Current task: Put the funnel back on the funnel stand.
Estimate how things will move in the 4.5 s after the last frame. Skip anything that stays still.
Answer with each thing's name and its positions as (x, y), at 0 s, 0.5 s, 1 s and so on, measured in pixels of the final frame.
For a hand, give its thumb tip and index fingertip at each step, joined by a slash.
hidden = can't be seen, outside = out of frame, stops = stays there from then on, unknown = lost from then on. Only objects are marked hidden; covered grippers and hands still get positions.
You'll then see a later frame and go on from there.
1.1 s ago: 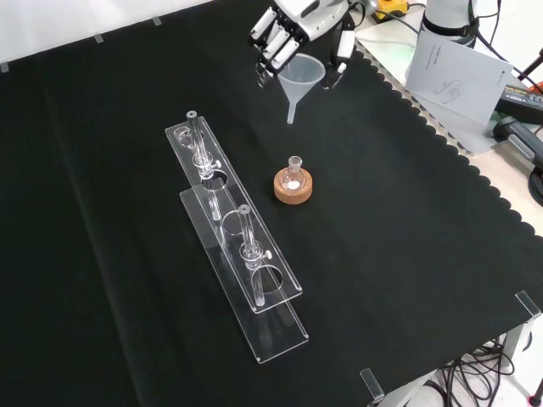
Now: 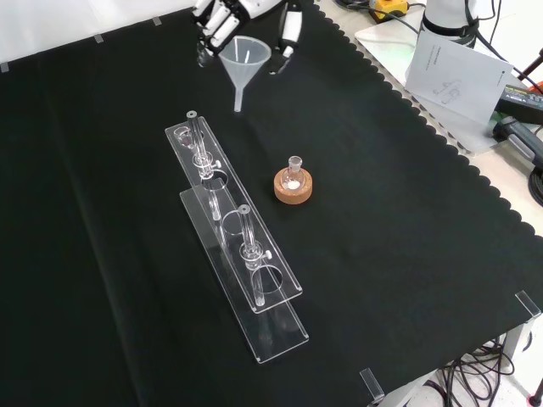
translucent plastic funnel: (243, 63) (216, 66) (198, 72) (190, 88) (189, 98) (189, 109) (187, 125) stops
white five-fingered robot hand: (272, 71)/(204, 64) (245, 76)/(176, 68) (227, 82)/(157, 74) (219, 98)/(150, 91) (218, 109)/(150, 103) (219, 118)/(148, 113) (222, 125)/(143, 122) (236, 115)/(151, 108) (255, 78)/(168, 58) (277, 47)/(197, 19)

